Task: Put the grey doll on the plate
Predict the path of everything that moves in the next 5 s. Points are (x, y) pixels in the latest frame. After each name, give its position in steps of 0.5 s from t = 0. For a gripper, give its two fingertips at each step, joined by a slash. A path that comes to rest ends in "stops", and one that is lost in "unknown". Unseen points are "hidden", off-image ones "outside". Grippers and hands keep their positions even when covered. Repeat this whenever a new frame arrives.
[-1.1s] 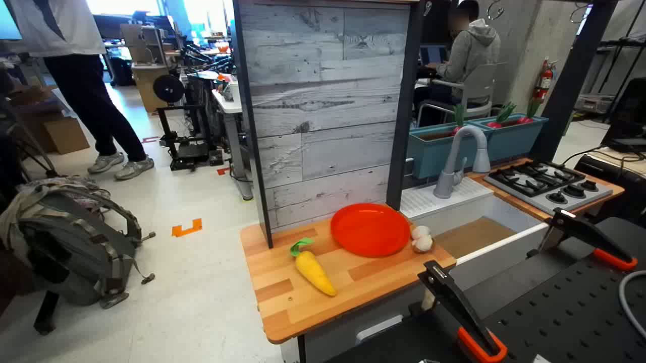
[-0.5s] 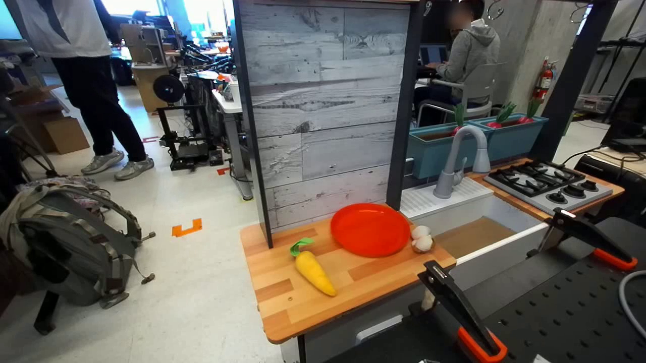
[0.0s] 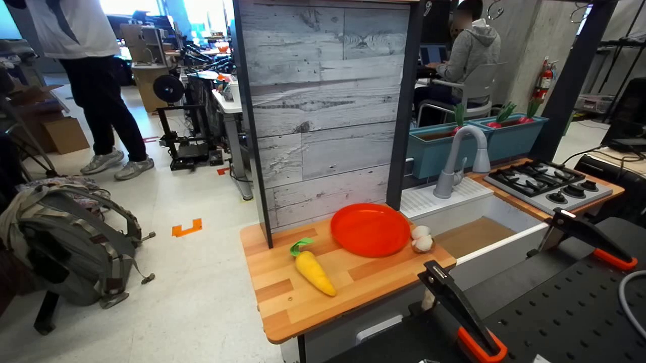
small grey plush doll: (422, 239) (422, 239) (422, 239) (422, 239) (422, 239) (422, 239) (422, 237) (421, 233) (422, 227) (426, 210) (403, 209)
gripper: outside (594, 61)/(552, 56) (523, 146)/(488, 152) (484, 190)/(452, 199) (461, 213)/(432, 223) (453, 234)/(425, 246) (441, 243)/(428, 249) (434, 243)/(433, 243) (436, 237)/(434, 238) (438, 219)/(437, 219) (416, 217)/(415, 218)

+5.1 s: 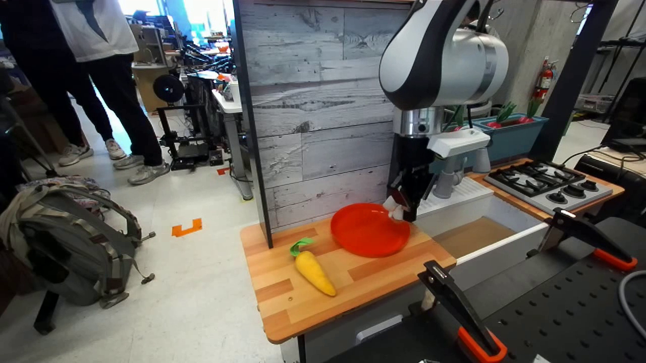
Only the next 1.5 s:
small grey plush doll: (397, 209) (390, 214) (384, 219) (378, 223)
gripper: (411, 219)/(410, 220) (395, 227)/(393, 227) (389, 233)/(385, 235) (395, 226)/(377, 236)

